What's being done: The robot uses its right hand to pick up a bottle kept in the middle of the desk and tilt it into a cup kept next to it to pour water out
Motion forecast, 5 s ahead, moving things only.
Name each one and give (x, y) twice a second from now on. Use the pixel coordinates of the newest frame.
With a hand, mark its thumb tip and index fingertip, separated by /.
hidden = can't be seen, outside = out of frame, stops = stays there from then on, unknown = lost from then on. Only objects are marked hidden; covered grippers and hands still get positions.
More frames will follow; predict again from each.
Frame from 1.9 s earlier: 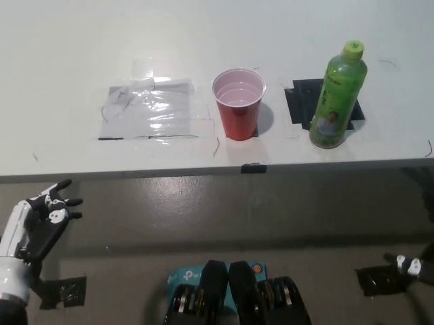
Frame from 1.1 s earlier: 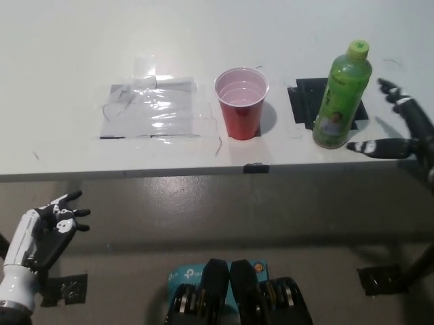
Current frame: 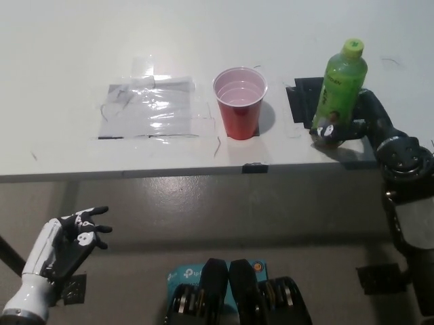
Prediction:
green tea bottle: (340, 95) (337, 93) (353, 92) (343, 68) (304, 73) (303, 75) (320, 61) (324, 37) (321, 39) (310, 32) (300, 43)
left robot hand: (88, 225)/(108, 209) (105, 233)/(126, 216) (112, 238)/(134, 224) (118, 242)/(141, 230) (123, 244)/(146, 233) (123, 244)/(146, 232) (123, 242)/(146, 230) (124, 240)/(147, 226) (125, 239)/(148, 225) (126, 238)/(149, 224) (128, 235)/(151, 221)
right robot hand: (309, 132)/(343, 90) (310, 117)/(337, 84) (325, 111)/(354, 87) (324, 91)/(350, 55) (303, 97)/(302, 56) (313, 97)/(306, 58) (337, 81)/(324, 43) (350, 52)/(329, 15) (348, 51)/(325, 16) (330, 45)/(303, 12) (316, 55)/(288, 24)

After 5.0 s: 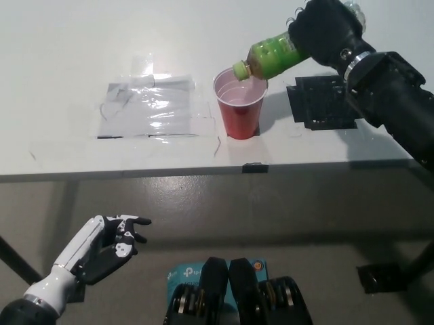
green tea bottle: (300, 43) (299, 33) (294, 30) (303, 74) (320, 90) (321, 91) (323, 87) (318, 74) (316, 81) (327, 82) (335, 83)
left robot hand: (128, 235)/(151, 221) (128, 235)/(150, 220) (128, 238)/(150, 223) (128, 242)/(150, 227) (128, 242)/(150, 230) (128, 242)/(150, 230) (128, 242)/(151, 232) (126, 241)/(149, 227) (125, 244)/(149, 230) stops
right robot hand: (316, 55)/(288, 24) (317, 45)/(293, 11) (303, 52)/(300, 12) (294, 99)/(312, 63) (297, 110)/(326, 84) (298, 112)/(328, 85) (309, 110)/(333, 73) (304, 100)/(327, 32) (300, 96)/(322, 35) (310, 92)/(345, 40) (319, 88)/(365, 45)

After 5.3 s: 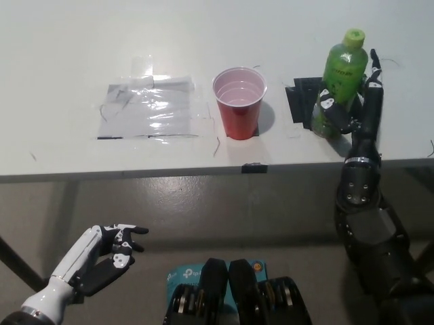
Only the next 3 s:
green tea bottle: (338, 85) (326, 83) (338, 85) stops
right robot hand: (323, 85)/(373, 49) (301, 132)/(342, 73) (332, 139)/(370, 75) (337, 201)/(375, 133) (350, 235)/(362, 185) (368, 241)/(369, 196) (370, 242)/(373, 194)

